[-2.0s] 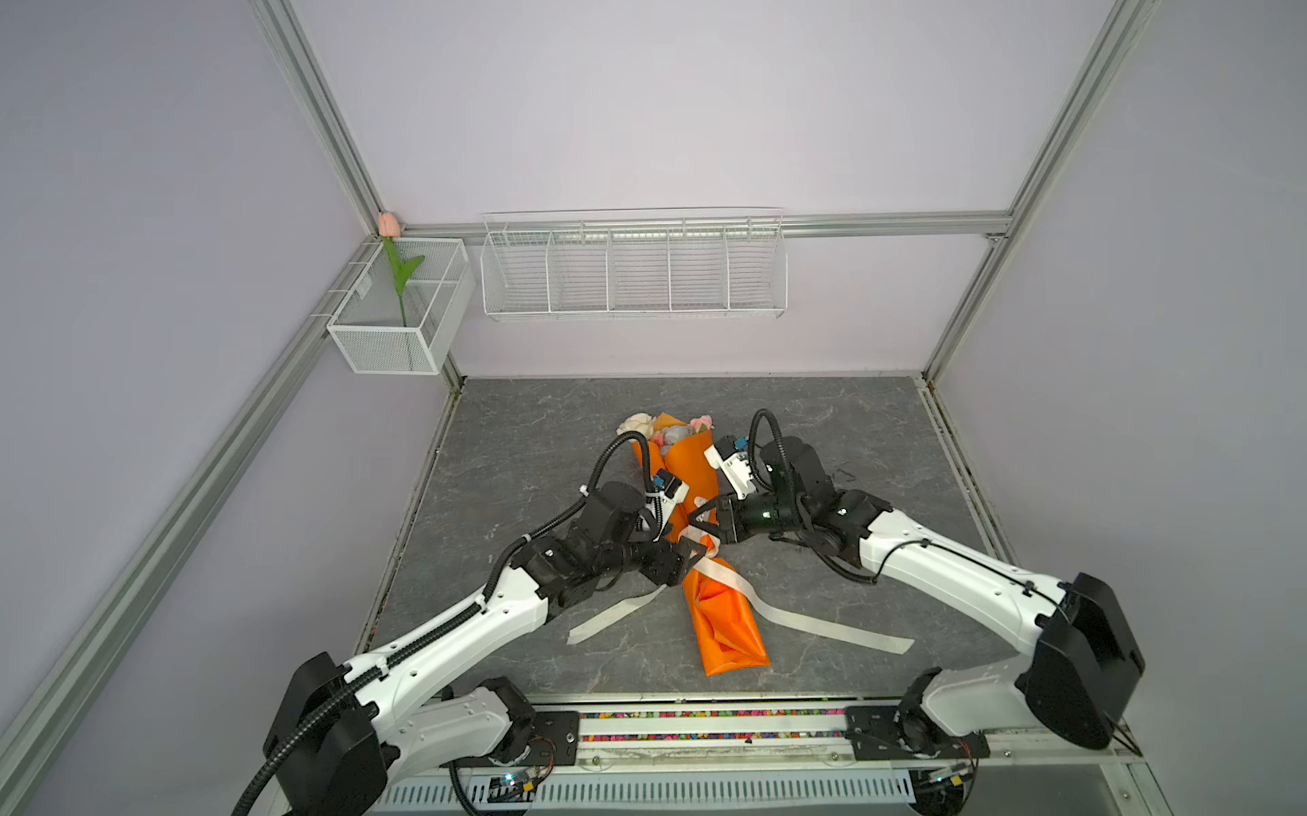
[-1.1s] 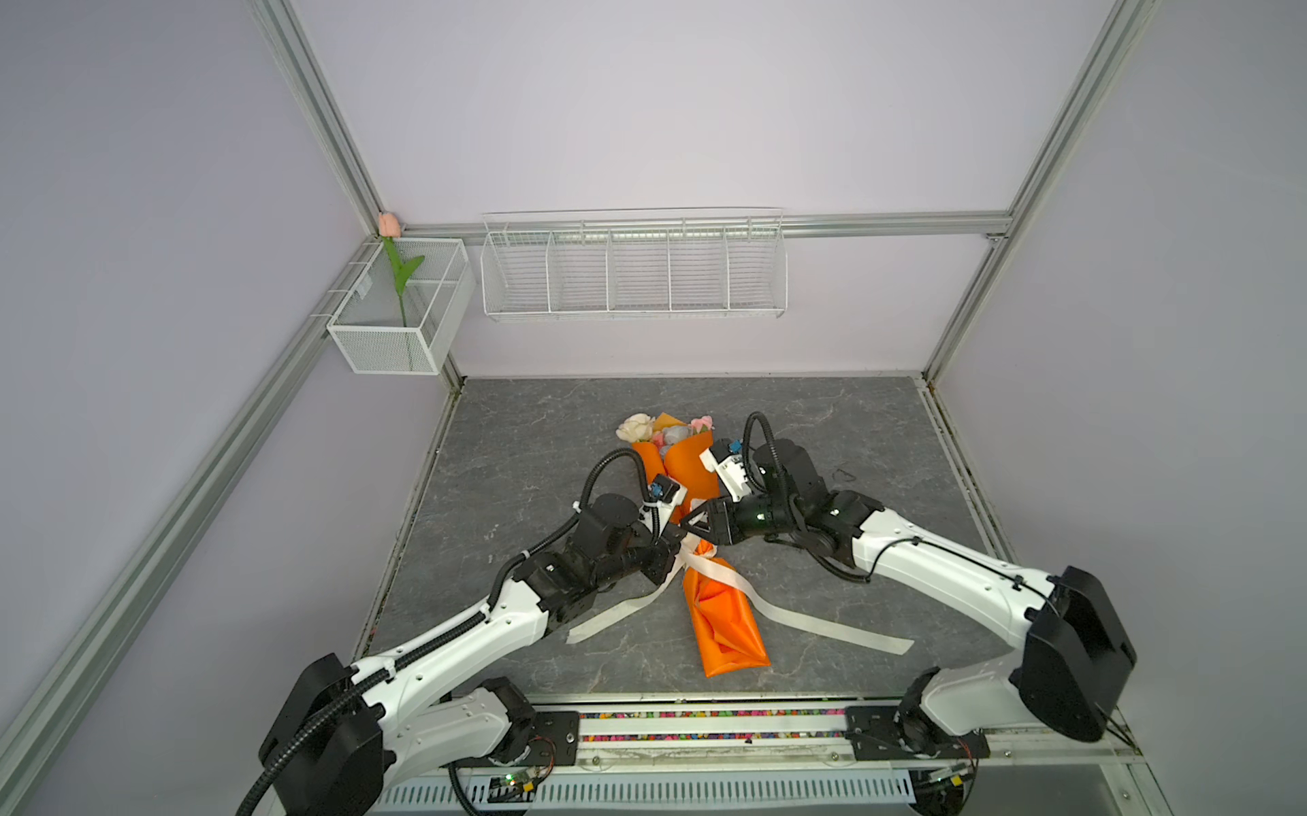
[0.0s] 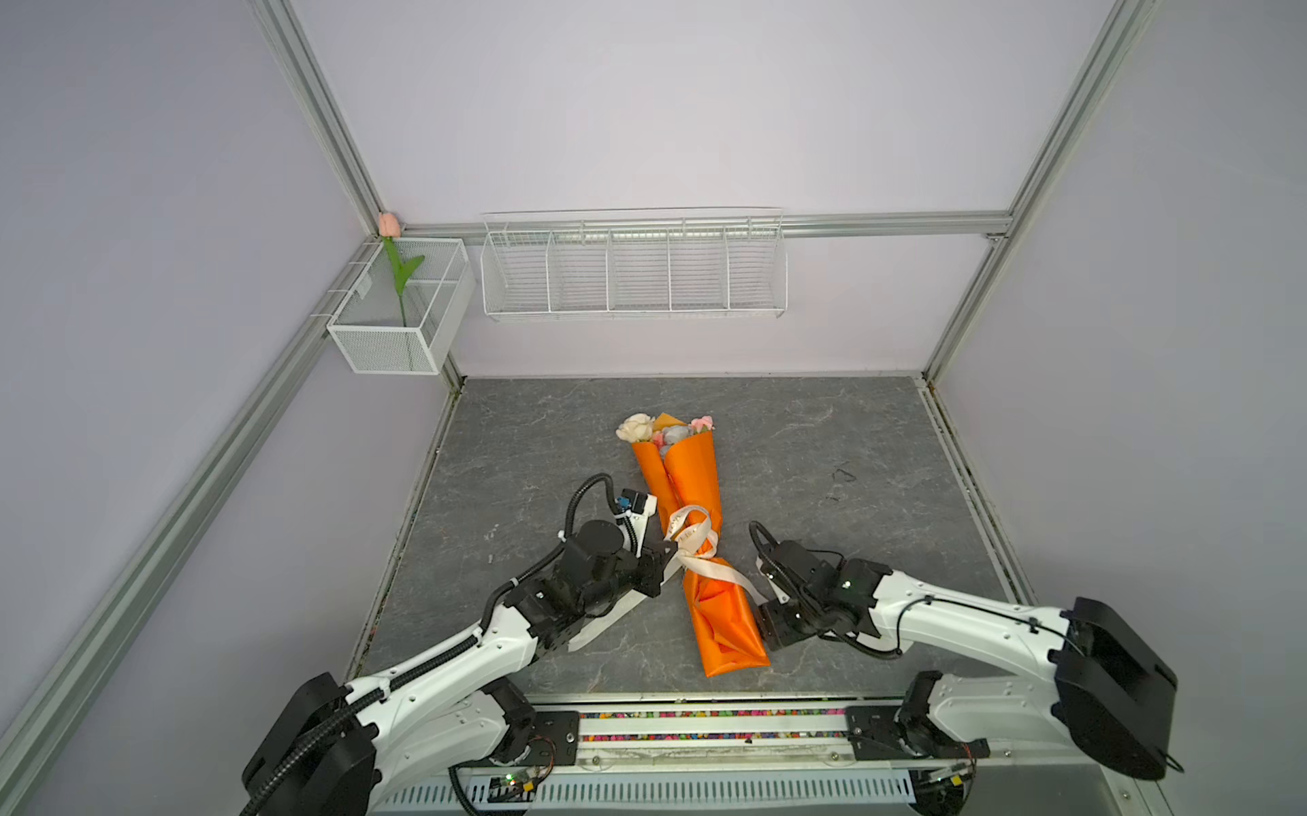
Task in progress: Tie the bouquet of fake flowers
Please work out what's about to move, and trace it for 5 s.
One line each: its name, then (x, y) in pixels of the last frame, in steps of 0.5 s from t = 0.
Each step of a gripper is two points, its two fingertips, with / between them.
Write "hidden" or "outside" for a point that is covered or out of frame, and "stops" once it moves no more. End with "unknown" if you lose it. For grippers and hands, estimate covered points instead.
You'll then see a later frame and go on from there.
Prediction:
cream ribbon: (725, 581) (723, 579) (723, 579) (721, 579) (718, 580) (711, 580) (705, 583) (702, 585) (701, 585) stops
robot's left gripper: (675, 545)/(676, 546) (667, 554)/(668, 554) (667, 558)/(668, 558) (667, 558)/(669, 558) (662, 568)/(665, 568) (627, 578)/(657, 569) (620, 563)/(655, 561) (661, 533)/(696, 546) (672, 537)/(696, 550) (685, 539)/(692, 543) (699, 541)/(703, 543)
robot's right gripper: (759, 629)/(791, 617) (756, 600)/(766, 594) (749, 600)/(764, 591) (747, 608)/(772, 593) (751, 582)/(752, 582) (734, 574)/(735, 573) (740, 572)/(741, 571) (749, 572)/(750, 571) (745, 577)/(746, 577) (733, 575)/(735, 575) (719, 568)/(720, 568)

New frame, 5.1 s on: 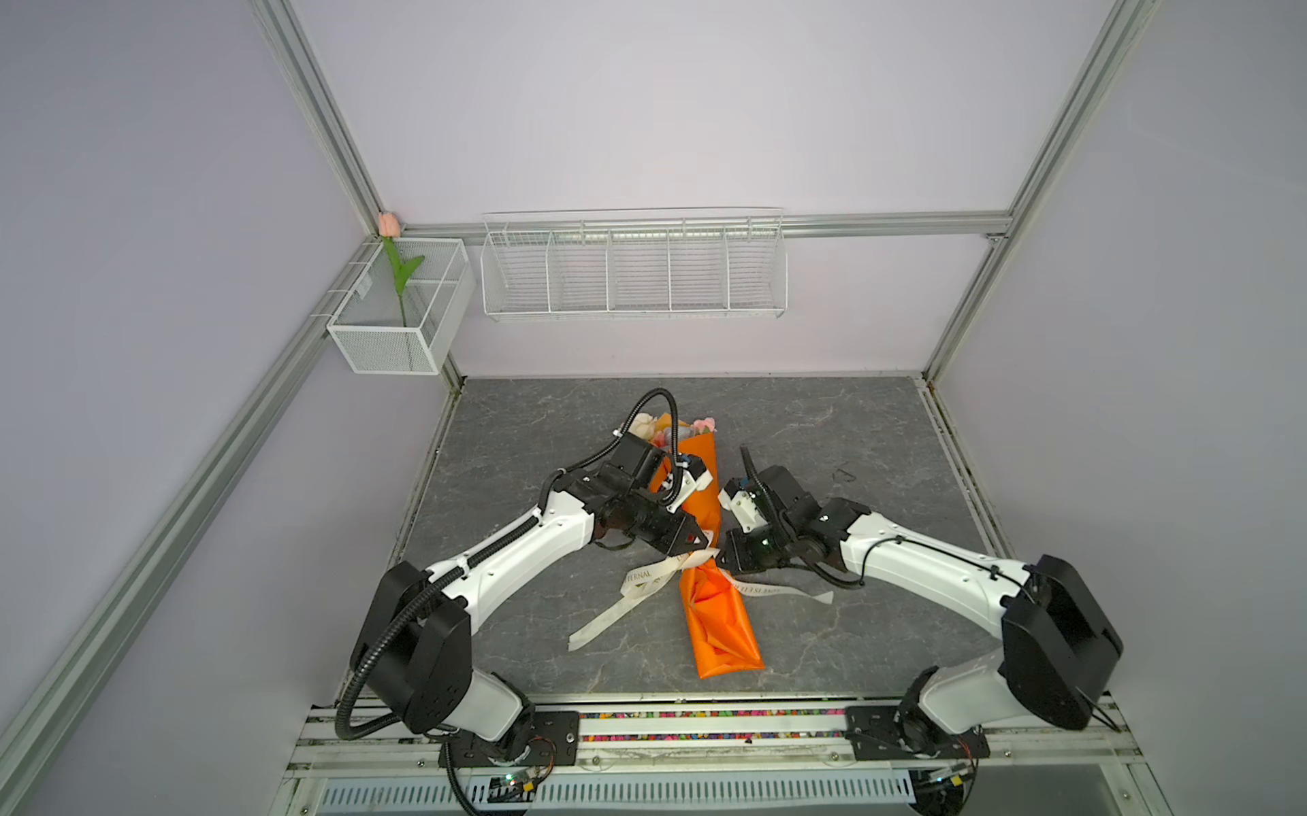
robot's left gripper: (702, 542)/(706, 545) (702, 566)/(714, 571) (693, 563)/(710, 570) (697, 572)/(706, 574) (696, 577)/(701, 578) (720, 578)/(729, 579) (687, 567)/(725, 578) (654, 520)/(698, 543) (678, 546)/(689, 550) (686, 558)/(699, 563) (690, 562)/(699, 566)

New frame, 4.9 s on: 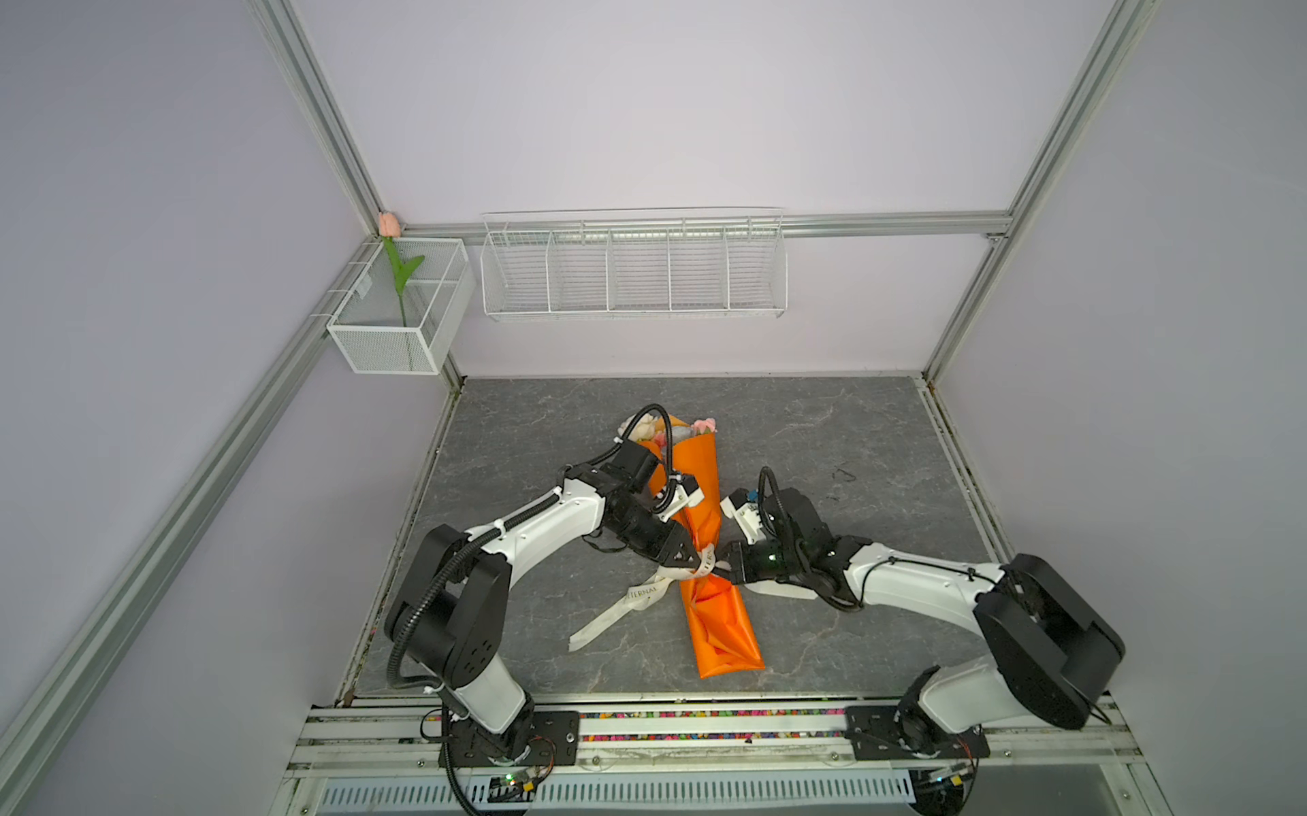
robot's left gripper: (690, 561)/(699, 565) (692, 562)/(701, 565) (695, 562)/(696, 562) (689, 544)/(690, 545) (692, 531)/(693, 532) (696, 541)/(697, 541) stops
robot's right gripper: (705, 566)/(706, 566) (705, 566)/(706, 566) (705, 567)/(706, 567) (719, 558)/(734, 556) (687, 581)/(698, 576) (659, 579)/(676, 579) (648, 566)/(667, 575) (643, 577)/(662, 593) (646, 568)/(658, 579) (653, 571)/(654, 572) (724, 565)/(725, 565)

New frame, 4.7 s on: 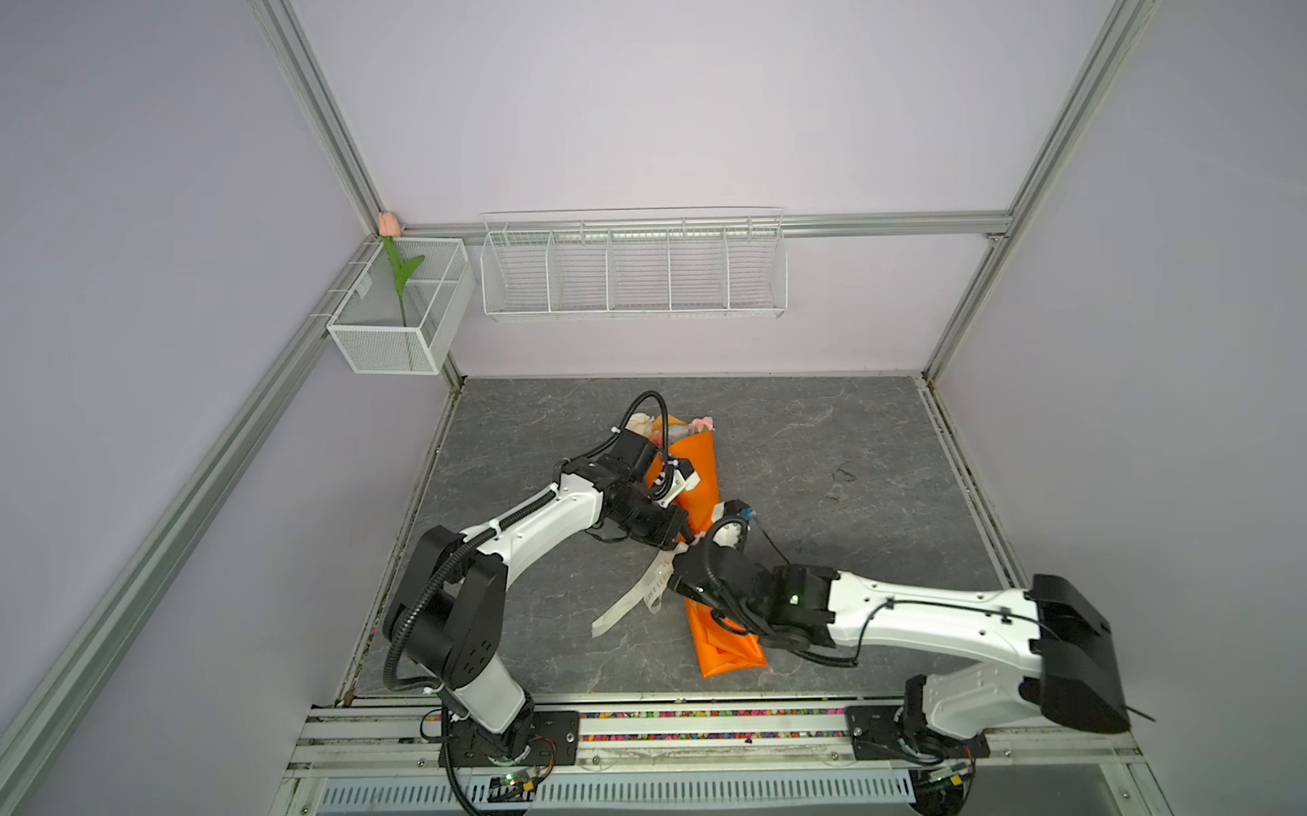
cream ribbon: (688, 571) (697, 567) (706, 563) (714, 560) (716, 554) (711, 548) (706, 548) (700, 550) (692, 546) stops
robot's left gripper: (694, 545)/(695, 546) (686, 539)/(687, 539) (678, 531)/(679, 532) (664, 523)/(665, 524) (658, 535)/(659, 535) (640, 547)/(641, 547) stops
robot's right gripper: (674, 559)/(675, 559) (750, 572)/(751, 572) (769, 573)/(770, 574) (805, 572)/(806, 572) (805, 560)/(807, 560) (807, 552)/(808, 552) (783, 525)/(791, 524) (752, 569)/(769, 556) (733, 578)/(738, 569) stops

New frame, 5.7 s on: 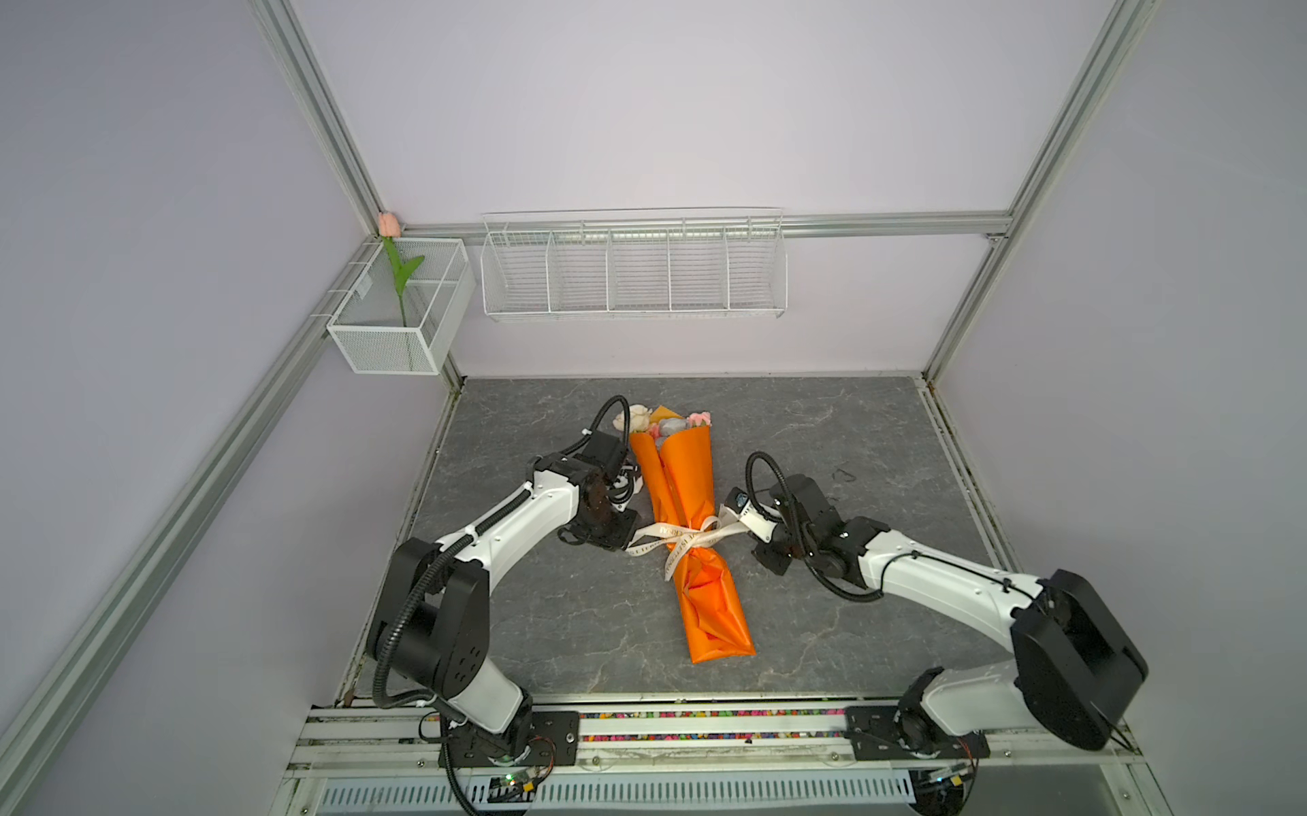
robot's left gripper: (624, 544)/(626, 544) (607, 542)/(611, 543) (631, 528)/(651, 532) (664, 554)/(687, 560) (669, 551)/(680, 553) (665, 545)/(678, 549) (668, 547)/(670, 548) (651, 568)/(652, 569) (627, 600)/(634, 600) (604, 525)/(633, 522) (639, 531)/(662, 534)
robot's right gripper: (750, 534)/(751, 533) (749, 517)/(750, 516) (739, 519)/(739, 518) (739, 520)/(740, 520) (738, 520)/(739, 519) (737, 520)/(738, 519) (736, 519)/(737, 518) (735, 515)/(736, 514) (730, 517)/(731, 516) stops

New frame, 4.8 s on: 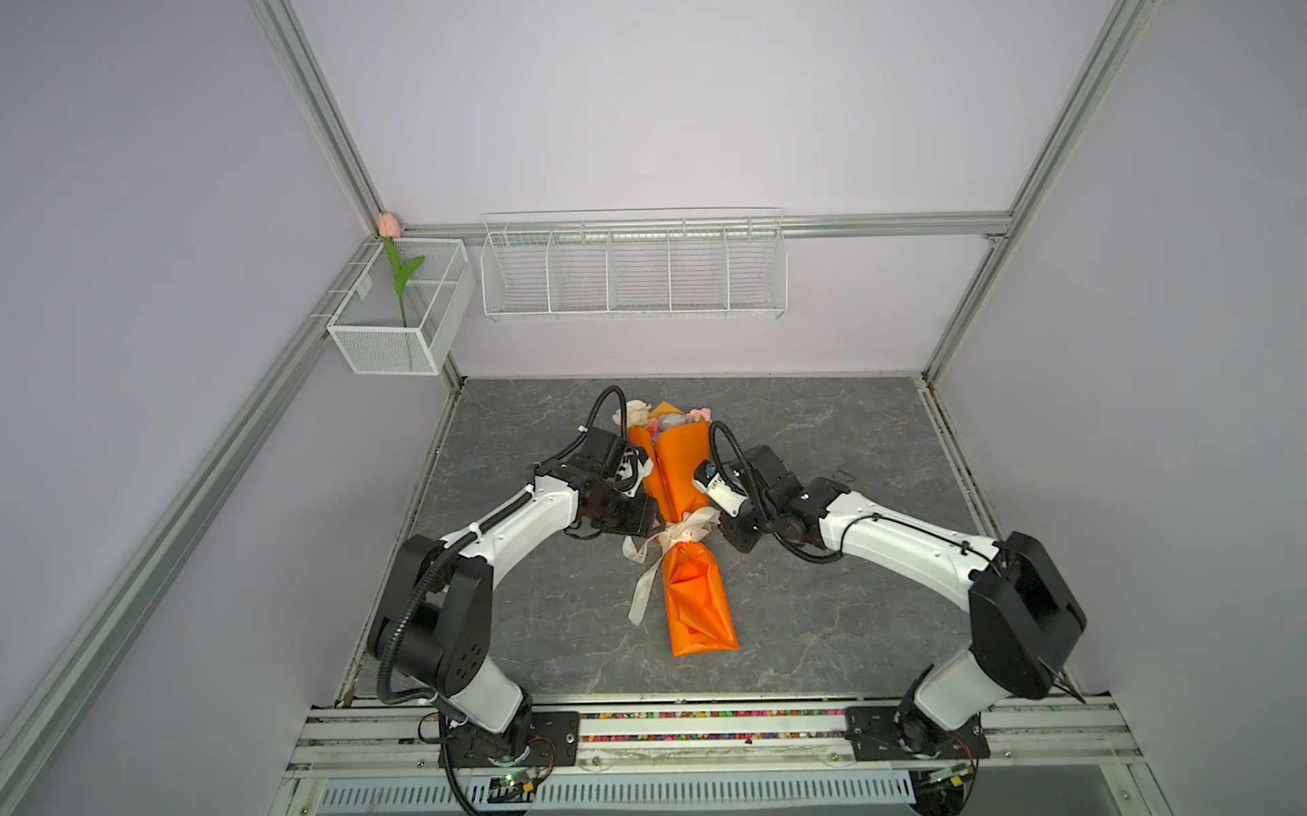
robot's left gripper: (641, 524)/(664, 527) (637, 537)/(657, 541) (640, 545)/(658, 552) (647, 541)/(648, 541) (640, 538)/(641, 538) (622, 544)/(623, 544) (607, 549)/(608, 549) (595, 548)/(596, 548) (583, 540)/(585, 540) (570, 539)/(596, 535) (499, 490)/(554, 477)
robot's right gripper: (721, 520)/(722, 519) (723, 518)/(724, 518) (723, 520)/(724, 519) (726, 518)/(726, 517) (745, 513)/(745, 512) (753, 506)/(754, 506) (767, 504)/(768, 503) (780, 519)/(781, 518) (778, 513)/(779, 513) (765, 534)/(793, 517) (885, 479)/(936, 484)

